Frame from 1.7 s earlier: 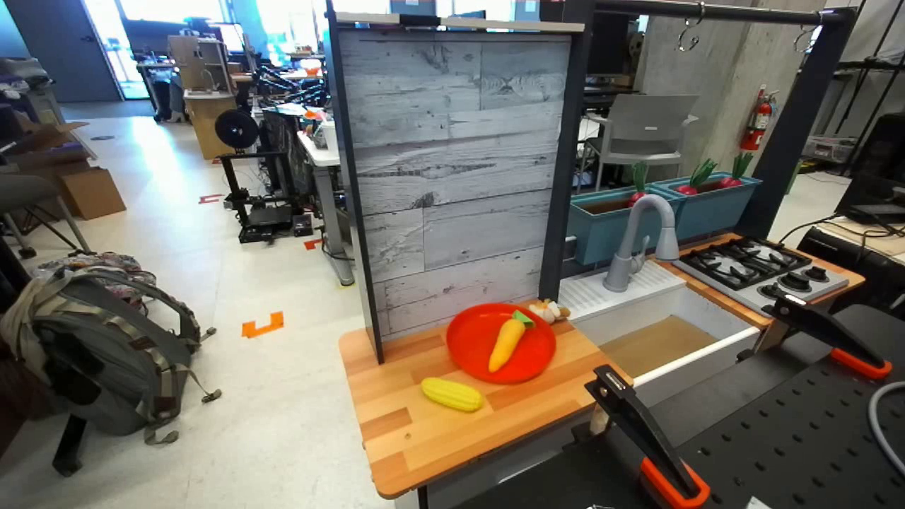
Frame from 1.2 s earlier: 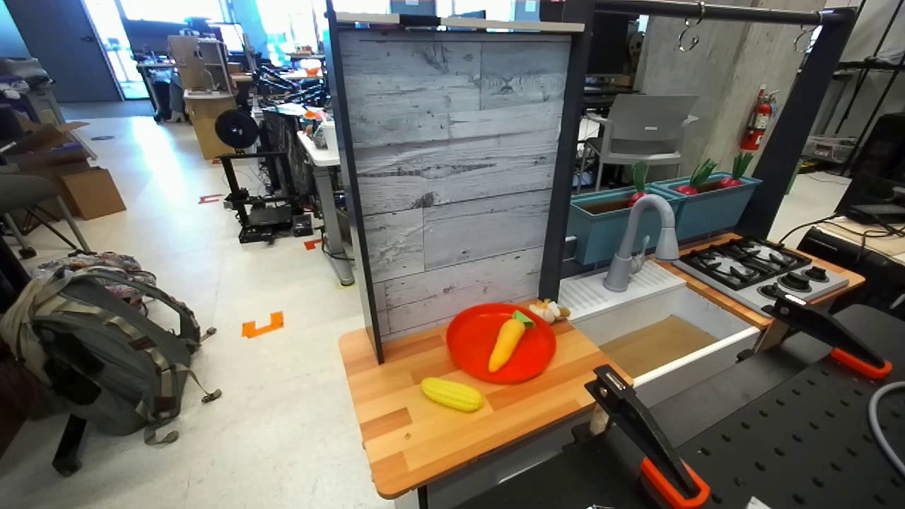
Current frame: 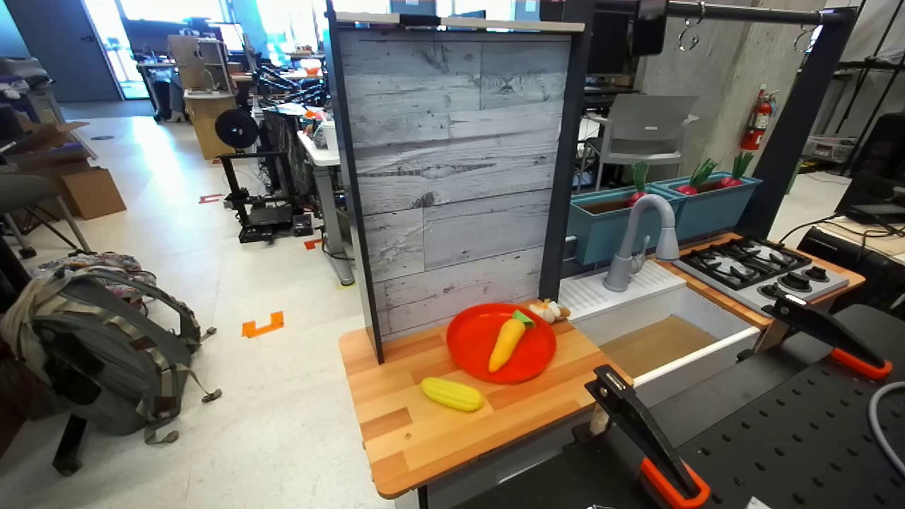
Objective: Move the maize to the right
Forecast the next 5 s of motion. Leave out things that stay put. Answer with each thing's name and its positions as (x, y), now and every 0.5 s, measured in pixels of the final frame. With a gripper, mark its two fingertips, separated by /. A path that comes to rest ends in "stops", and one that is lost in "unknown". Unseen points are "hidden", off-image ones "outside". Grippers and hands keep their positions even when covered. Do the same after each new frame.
yellow toy maize cob: (451, 394) (451, 394) (451, 394) (451, 394) (451, 394) (451, 394) (451, 394) (451, 394) (450, 396) (444, 401) (433, 389)
gripper: (644, 33)/(647, 54) (580, 151)/(601, 180) (568, 203)/(597, 231) (565, 211)/(593, 240) (543, 261)/(555, 299) (513, 302)/(514, 348) (478, 341)/(473, 385) (460, 367)/(453, 411) (448, 388)/(443, 411) (442, 396)/(439, 410) (429, 385)/(429, 400)

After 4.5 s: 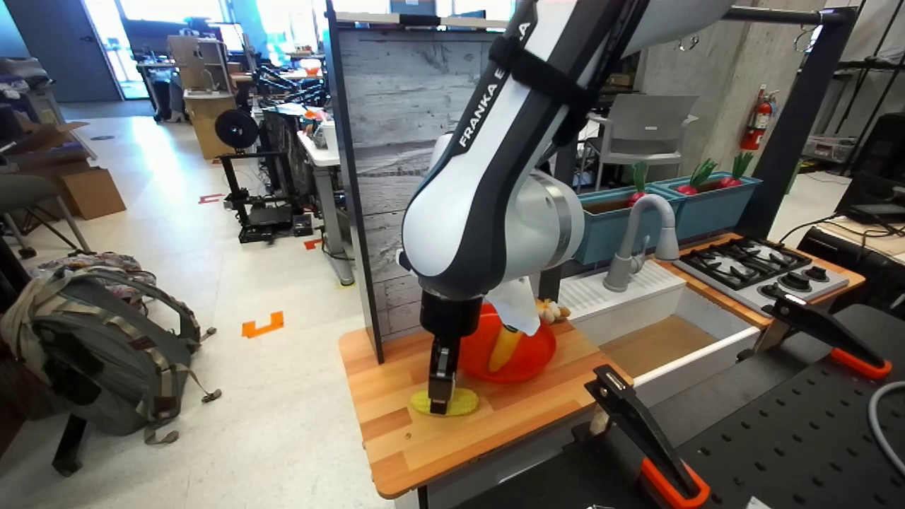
yellow toy maize cob: (444, 402) (437, 385) (495, 328) (559, 310) (589, 321) (584, 343) (592, 337) (600, 337) (600, 349) (586, 346) (580, 346)
gripper: (441, 397)/(439, 410) (430, 382)/(430, 397) (487, 325)/(491, 339) (555, 302)/(559, 316) (585, 318)/(586, 331) (577, 339)/(577, 351) (584, 334)/(583, 344) (594, 332)/(593, 343) (595, 346)/(594, 356) (582, 343)/(581, 353) (575, 343)/(573, 352)

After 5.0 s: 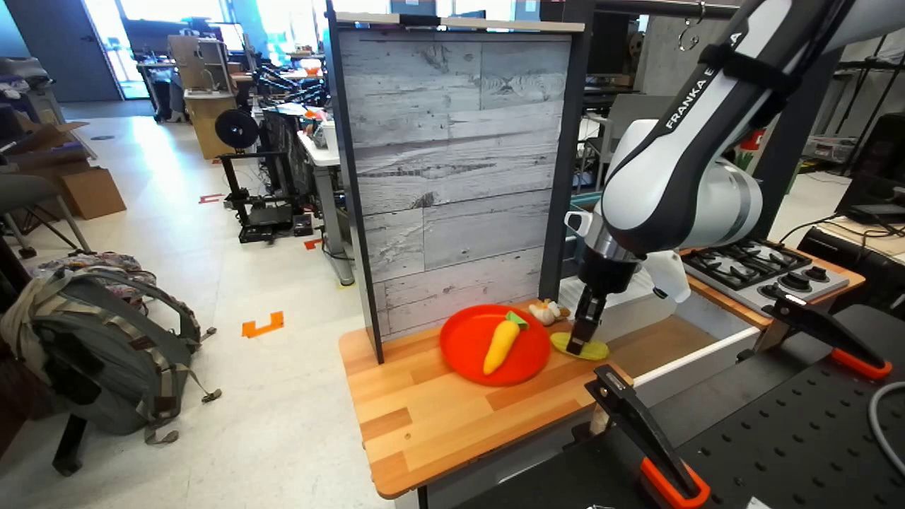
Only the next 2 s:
gripper: (575, 343)/(573, 352) (573, 343)/(571, 354) (572, 331)/(567, 356) (558, 322)/(554, 354) unknown

